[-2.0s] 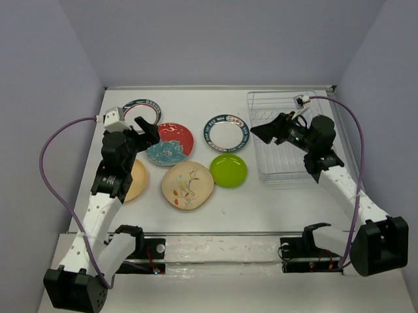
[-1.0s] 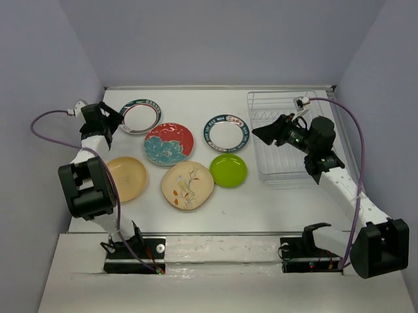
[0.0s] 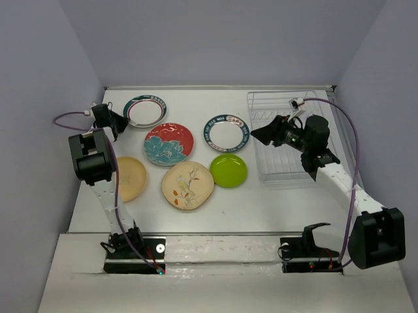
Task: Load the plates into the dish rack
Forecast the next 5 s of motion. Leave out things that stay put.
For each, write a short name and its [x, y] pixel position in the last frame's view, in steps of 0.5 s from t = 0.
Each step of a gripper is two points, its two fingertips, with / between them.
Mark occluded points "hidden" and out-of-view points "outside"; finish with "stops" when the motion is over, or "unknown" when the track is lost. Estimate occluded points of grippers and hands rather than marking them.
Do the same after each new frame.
white plate with green and red rim: [145, 111] [144, 107] [148, 82] [180, 108] [200, 122] [247, 117] [310, 100] [319, 104] [321, 101] [318, 107] [312, 114]
robot's left gripper: [128, 120]/[128, 120] [127, 115]/[127, 115] [128, 93]/[128, 93] [159, 114]/[159, 114] [181, 125]/[181, 125] [171, 130]/[185, 131] [172, 147]/[190, 159] [174, 153]/[192, 166] [173, 153]/[192, 165] [173, 153]/[192, 165] [167, 150]/[188, 159]
robot's right gripper: [250, 132]/[257, 131] [242, 134]/[251, 133] [219, 123]/[227, 121] [214, 115]/[223, 112] [218, 116]/[219, 115] [267, 103]/[267, 103] [327, 99]/[327, 99] [336, 99]/[337, 99] [339, 92]/[339, 92] [333, 100]/[334, 100] [322, 103]/[335, 103]

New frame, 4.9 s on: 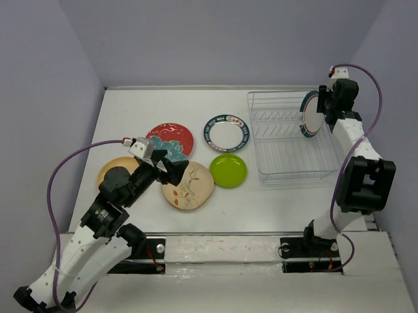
red plate with teal flower: [168, 144] [168, 144] [168, 144] [168, 144] [168, 144] [172, 140] [171, 138] [169, 128] [182, 122] [205, 126] [238, 121]
robot's left gripper: [168, 150]/[188, 160] [164, 151]/[185, 154] [147, 148]/[165, 140] [137, 140]/[151, 129] [141, 145]/[153, 138] [150, 141]/[152, 140] [149, 135]/[149, 135] [146, 127]/[146, 126] [154, 117]/[154, 117] [163, 129]/[167, 127] [181, 137]/[192, 141]
robot's right gripper: [324, 103]/[334, 103] [317, 91]/[332, 96] [263, 121]/[274, 123] [249, 140]/[256, 138] [250, 140]/[257, 138] [249, 140]/[256, 139] [234, 151]/[240, 149] [211, 144]/[218, 141] [201, 129]/[209, 127] [208, 130]/[208, 130] [284, 101]/[285, 102]

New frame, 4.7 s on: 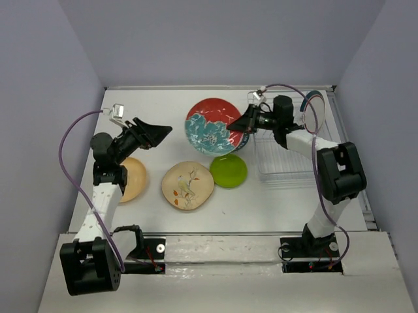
red plate with teal flower: [214, 127] [254, 117] [294, 107] [308, 106] [305, 112] stops
white plate with lettered teal rim: [226, 133] [226, 133] [226, 133] [226, 133] [226, 133] [226, 133] [226, 133] [226, 133] [221, 131] [205, 130] [217, 124]
robot's left gripper: [162, 128]/[171, 127] [187, 140]/[201, 147] [189, 147]/[206, 156] [188, 147]/[206, 156] [188, 147]/[206, 155] [191, 153]/[209, 156] [203, 131]/[221, 129] [200, 132]/[210, 130] [201, 129]/[201, 129] [184, 125]/[184, 125] [186, 122]/[187, 122]
robot's right gripper: [228, 126]/[228, 126] [307, 93]/[309, 93] [320, 100]/[321, 100] [322, 102]/[324, 102] [313, 109]/[319, 109] [311, 92]/[330, 95] [274, 109]/[287, 110] [268, 112]/[279, 112] [261, 115]/[271, 115] [236, 123]/[247, 122] [230, 123]/[241, 121]

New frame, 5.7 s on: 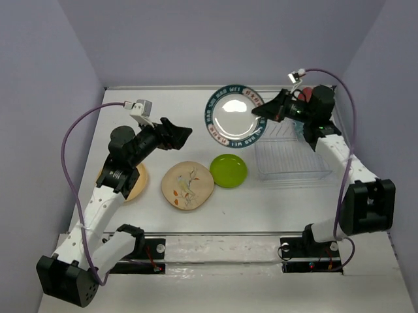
white plate with lettered teal rim: [236, 116] [288, 94] [305, 102] [302, 109] [300, 113] stops
beige plate with bird pattern: [187, 185] [187, 185] [187, 185] [187, 185] [187, 185] [187, 185] [187, 185] [187, 185] [183, 190] [181, 168] [258, 102]
robot's left gripper: [173, 126]/[191, 128] [167, 132]/[187, 137] [169, 133]/[189, 139] [169, 133]/[189, 139] [169, 134]/[189, 139] [165, 133]/[186, 137] [155, 130]/[177, 133] stops
robot's right gripper: [252, 109]/[252, 109] [313, 89]/[313, 89] [318, 94]/[318, 94] [314, 99]/[314, 99] [300, 102]/[313, 99] [228, 117]/[233, 115] [196, 153]/[201, 150] [192, 167]/[198, 165] [190, 174]/[190, 173] [186, 154]/[186, 154] [287, 74]/[288, 74]

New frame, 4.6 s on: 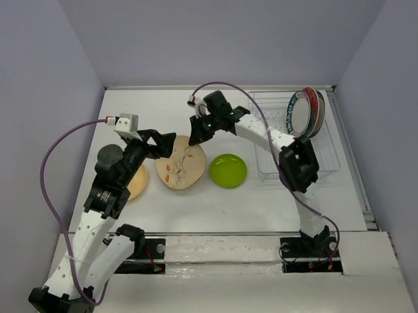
beige plate with bird pattern: [180, 162] [278, 87] [292, 106] [283, 112] stops
small lime green plate: [228, 170] [228, 170] [228, 170] [228, 170] [228, 170] [228, 170] [228, 170] [230, 171] [225, 162] [217, 152] [245, 113]
robot's left gripper: [153, 130]/[174, 133] [155, 131]/[176, 136] [155, 131]/[177, 136] [156, 131]/[177, 136] [170, 134]/[190, 139] [194, 154]/[210, 156] [204, 172]/[221, 172] [215, 166]/[215, 166] [207, 154]/[207, 154] [195, 149]/[198, 149] [165, 134]/[188, 138]
robot's right gripper: [190, 142]/[190, 142] [295, 76]/[295, 76] [305, 90]/[306, 90] [295, 98]/[295, 98] [283, 99]/[298, 97] [275, 104]/[291, 106] [263, 118]/[273, 118] [248, 125]/[252, 124] [226, 138]/[237, 132] [220, 142]/[220, 142] [254, 90]/[254, 90]

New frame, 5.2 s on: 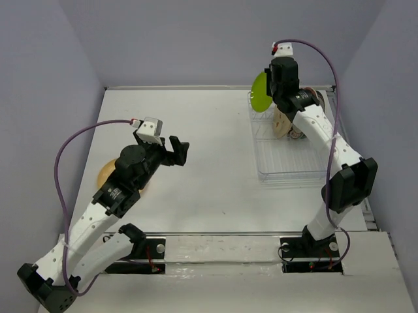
small lime green plate: [263, 91] [274, 105] [273, 114] [269, 121] stops
plain yellow-orange plate: [123, 179] [123, 179] [123, 179] [123, 179] [123, 179] [123, 179] [123, 181] [135, 170] [191, 116] [208, 117] [211, 130]
robot's left gripper: [165, 138]/[188, 143] [163, 138]/[186, 143] [165, 139]/[187, 143] [155, 149]/[174, 143] [116, 162]/[134, 147] [120, 140]/[140, 130] [134, 140]/[156, 137] [127, 141]/[150, 138] [133, 140]/[156, 139] [175, 148]/[189, 146] [185, 147]/[196, 143]
robot's right gripper: [277, 82]/[277, 82] [286, 93]/[286, 93] [279, 101]/[280, 101] [261, 104]/[272, 102] [194, 124]/[202, 121] [158, 152]/[167, 151] [133, 177]/[142, 174] [147, 170]/[147, 170] [231, 93]/[231, 93] [233, 111]/[233, 111] [233, 122]/[233, 122]

